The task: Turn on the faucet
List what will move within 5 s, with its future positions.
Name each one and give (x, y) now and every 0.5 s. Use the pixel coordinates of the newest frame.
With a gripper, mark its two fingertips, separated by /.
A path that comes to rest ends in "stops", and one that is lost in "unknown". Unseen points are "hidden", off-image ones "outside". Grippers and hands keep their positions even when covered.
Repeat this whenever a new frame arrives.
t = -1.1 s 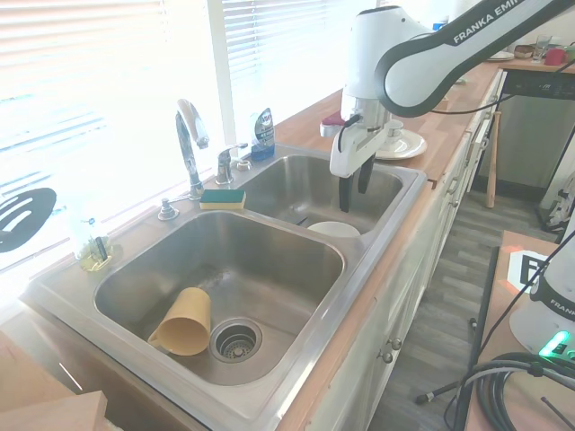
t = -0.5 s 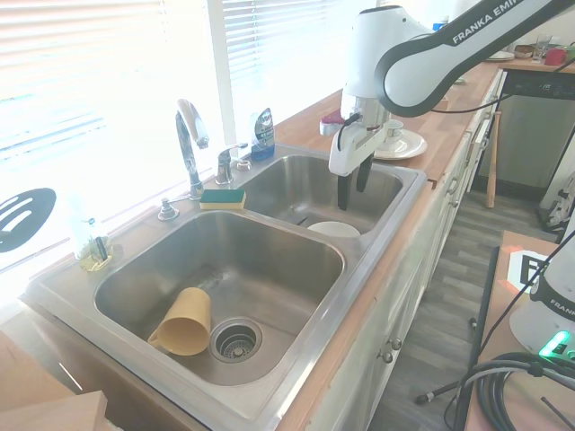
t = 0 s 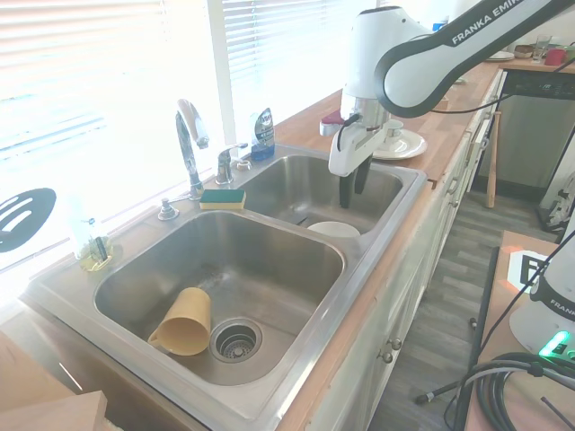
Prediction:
gripper: (360, 193)/(347, 207) (357, 197)/(350, 205) (354, 199)/(353, 200) (331, 195)/(331, 195) (288, 183)/(288, 183) (261, 170)/(261, 170) (242, 162)/(242, 162) (230, 152)/(230, 152) (231, 151)/(231, 151) (260, 176)/(260, 176) (290, 179)/(290, 179)

